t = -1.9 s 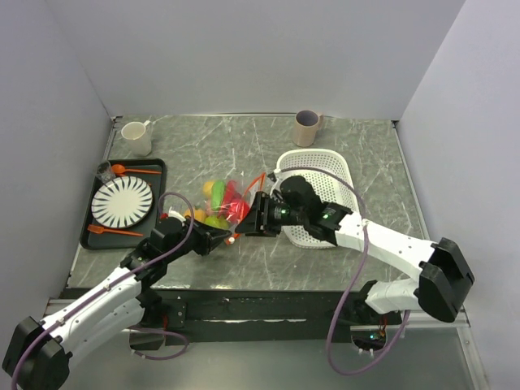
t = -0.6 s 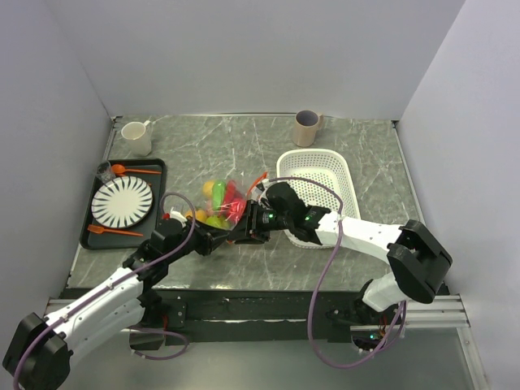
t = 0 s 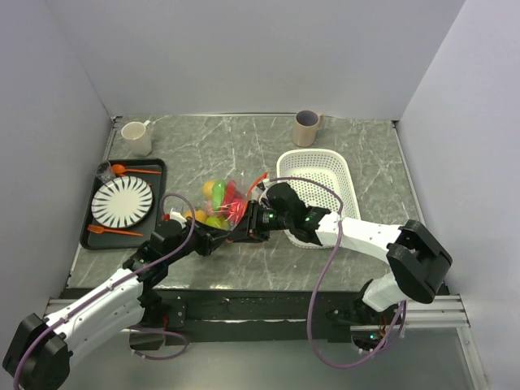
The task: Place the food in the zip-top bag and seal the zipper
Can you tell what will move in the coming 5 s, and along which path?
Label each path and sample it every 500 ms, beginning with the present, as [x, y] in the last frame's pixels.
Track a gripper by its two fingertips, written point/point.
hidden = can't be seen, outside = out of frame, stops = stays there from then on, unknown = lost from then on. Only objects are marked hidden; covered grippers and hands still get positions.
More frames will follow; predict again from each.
robot's right gripper: [228, 237]/[232, 239] [230, 238]/[231, 239] [230, 238]/[231, 239] [234, 235]/[235, 235] [238, 231]/[239, 232] [240, 230]/[241, 231] [246, 223]/[248, 223] [252, 216]/[253, 217] [258, 210]/[259, 211] [261, 205]/[263, 206] [265, 200]/[266, 201]

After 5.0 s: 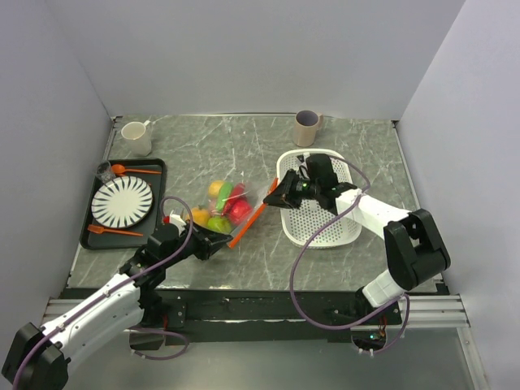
clear zip-top bag of toy food with orange zipper: [232, 208] [232, 208] [232, 208] [232, 208] [232, 208] [233, 209] [234, 209] [236, 210] [240, 212] stops
robot's left gripper: [231, 236]/[231, 236] [231, 236]/[231, 236] [230, 236]/[230, 236] [230, 236]/[230, 236] [230, 236]/[230, 236] [231, 237]/[231, 237] [232, 238]/[232, 238] [237, 231]/[237, 231] [252, 234]/[256, 231] [237, 226]/[258, 225] [229, 203]/[254, 203]
robot's right gripper: [265, 200]/[266, 201] [268, 195]/[270, 196] [274, 189]/[275, 190] [277, 185]/[278, 186] [278, 181]/[279, 183] [281, 177]/[283, 179] [285, 171]/[291, 177] [308, 178]/[315, 183] [325, 188]/[332, 193] [329, 191]/[337, 196] [333, 180]/[352, 187]

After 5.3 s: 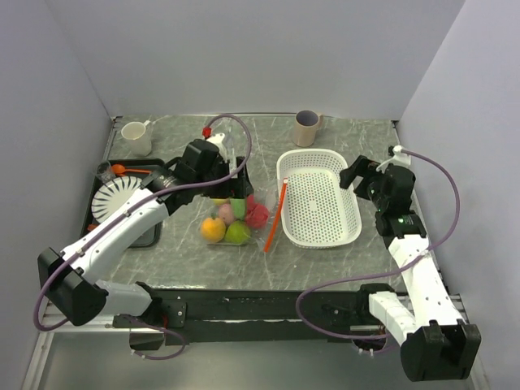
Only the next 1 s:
robot's left gripper: [225, 190]/[252, 190] [207, 160]/[235, 159] [196, 141]/[224, 141]
robot's right gripper: [342, 171]/[367, 180] [349, 176]/[374, 185] [354, 178]/[378, 188]

